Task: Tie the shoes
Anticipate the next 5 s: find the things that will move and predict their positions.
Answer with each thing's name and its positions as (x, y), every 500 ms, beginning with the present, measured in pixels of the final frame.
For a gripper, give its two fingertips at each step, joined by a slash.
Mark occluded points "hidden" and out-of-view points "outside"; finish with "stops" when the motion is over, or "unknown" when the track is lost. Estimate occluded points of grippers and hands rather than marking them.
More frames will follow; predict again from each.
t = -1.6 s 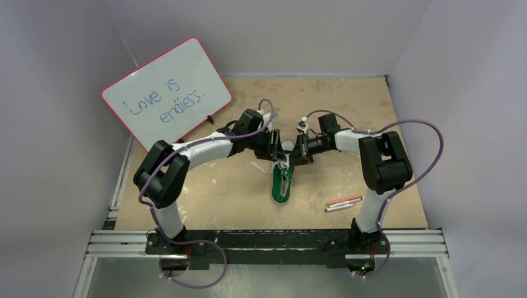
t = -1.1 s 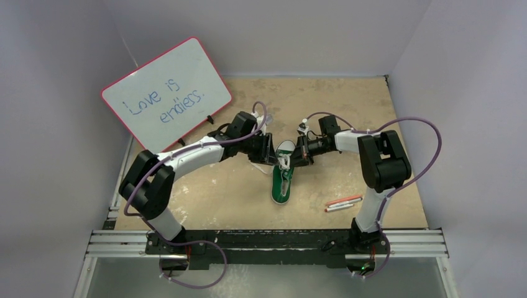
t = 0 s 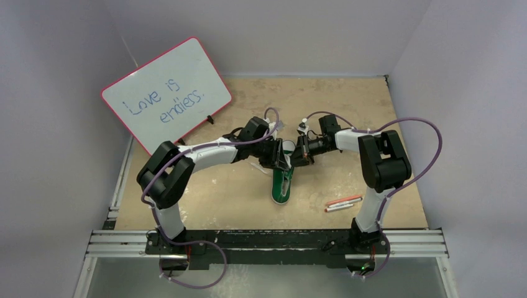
robot's left gripper: (284, 169)/(289, 169) (285, 169)/(286, 169) (283, 181)/(284, 181) (283, 179)/(283, 179) (281, 181)/(282, 181) (282, 181)/(282, 181) (282, 180)/(283, 179) (263, 168)/(272, 169) (264, 169)/(272, 173) (264, 163)/(271, 167) (271, 164)/(279, 168)
robot's right gripper: (285, 165)/(285, 165) (285, 165)/(285, 165) (304, 156)/(311, 157) (288, 172)/(294, 173) (283, 169)/(289, 171) (283, 175)/(289, 177) (284, 181)/(284, 181) (298, 180)/(298, 180) (304, 181)/(304, 181) stops

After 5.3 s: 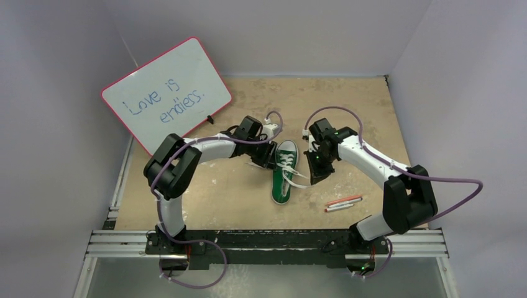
robot's left gripper: (273, 167)/(277, 169) (268, 160)/(274, 164) (271, 167)/(276, 172) (268, 169)/(268, 169) (266, 163)/(266, 163) (266, 160)/(267, 160) (264, 166)/(264, 166) (262, 170)/(262, 170) (263, 176)/(263, 176) stops
robot's right gripper: (312, 183)/(312, 183) (312, 175)/(312, 175) (310, 175)/(310, 175) (313, 183)/(313, 183) (320, 177)/(320, 177) (316, 163)/(316, 163) (321, 165)/(322, 165) (324, 156)/(331, 155) (307, 193)/(316, 197) (303, 186)/(310, 192) (304, 186)/(306, 188)

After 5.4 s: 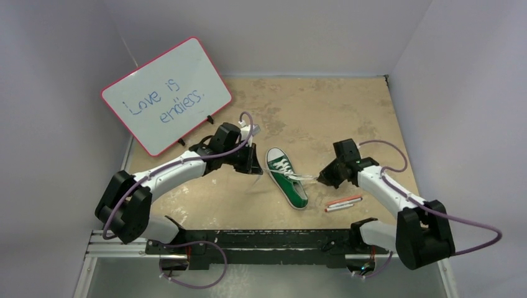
green sneaker: (287, 179) (290, 178) (292, 177) (291, 177) (286, 182) (282, 186) (283, 184) (282, 179) (277, 184) stops
white shoelace: (285, 173) (287, 171) (285, 174) (288, 174) (281, 180) stops
robot's left gripper: (262, 172)/(263, 172) (251, 181)/(252, 181) (245, 184)/(246, 185) (247, 175)/(248, 175) (240, 185)/(241, 185) (242, 188)/(254, 188) (268, 172)/(279, 169) (266, 165)/(278, 164) (258, 168)/(269, 171) (254, 173)/(259, 174) (259, 176)/(264, 180)
robot's right gripper: (319, 179)/(319, 179) (342, 152)/(342, 152) (343, 153)/(343, 153) (328, 170)/(328, 170) (302, 182)/(302, 182) (292, 182)/(292, 182) (299, 187)/(299, 187) (297, 173)/(297, 173) stops

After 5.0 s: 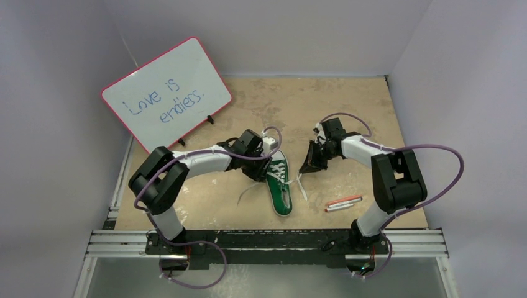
white shoelace: (278, 179) (280, 176) (281, 171) (279, 165) (276, 167) (275, 171) (275, 175) (275, 176) (275, 177) hidden hidden
robot's left gripper: (259, 176)/(264, 179) (260, 169)/(261, 169) (260, 162)/(261, 162) (266, 163)/(266, 164) (270, 171)/(270, 172) (272, 173)/(272, 173) (282, 176)/(282, 176) stops
robot's right gripper: (300, 172)/(300, 172) (302, 172)/(302, 172) (302, 155)/(302, 155) (287, 128)/(287, 128) (249, 154)/(258, 156) (279, 152)/(293, 155) (292, 175)/(301, 172) (281, 190)/(284, 181) (258, 190)/(257, 180) (255, 187)/(251, 176) (256, 186)/(250, 175)

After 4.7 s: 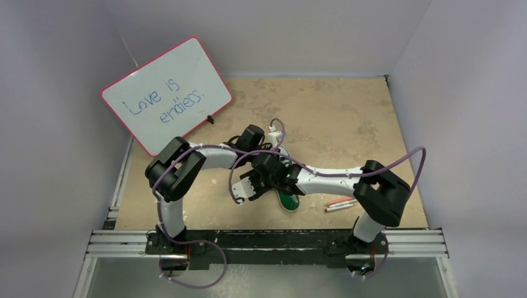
robot's left gripper: (284, 176)/(285, 177) (284, 176)/(284, 176) (284, 175)/(284, 176) (284, 175)/(284, 175) (284, 174)/(284, 174) (284, 172)/(284, 172) (284, 170)/(284, 170) (282, 167)/(282, 168) (281, 167)/(282, 167) (284, 163)/(284, 164) (286, 162)/(287, 162)
robot's right gripper: (254, 184)/(250, 175) (258, 188)/(252, 176) (259, 192)/(255, 182) (255, 180)/(254, 179) (255, 181)/(255, 181) (284, 183)/(284, 183) (306, 189)/(306, 189) (305, 179)/(305, 179) (303, 190)/(303, 190) (284, 172)/(284, 172) (292, 185)/(292, 185)

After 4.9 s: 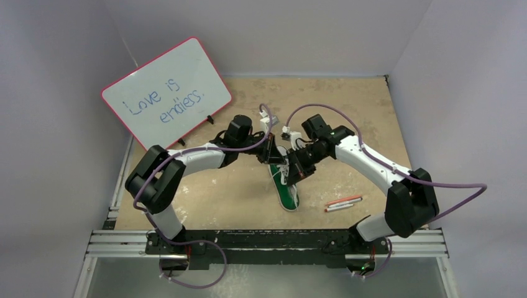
robot's left gripper: (286, 162)/(286, 162) (288, 167)/(289, 167) (284, 170)/(284, 170) stops
robot's right gripper: (288, 184)/(288, 184) (298, 180)/(298, 180) (312, 191)/(316, 191) (293, 180)/(301, 177) (294, 184)/(299, 183) (296, 185)/(296, 185) (292, 178)/(295, 177) (293, 185)/(296, 184) (295, 185)/(295, 185) (289, 182)/(289, 182) (285, 176)/(285, 176)

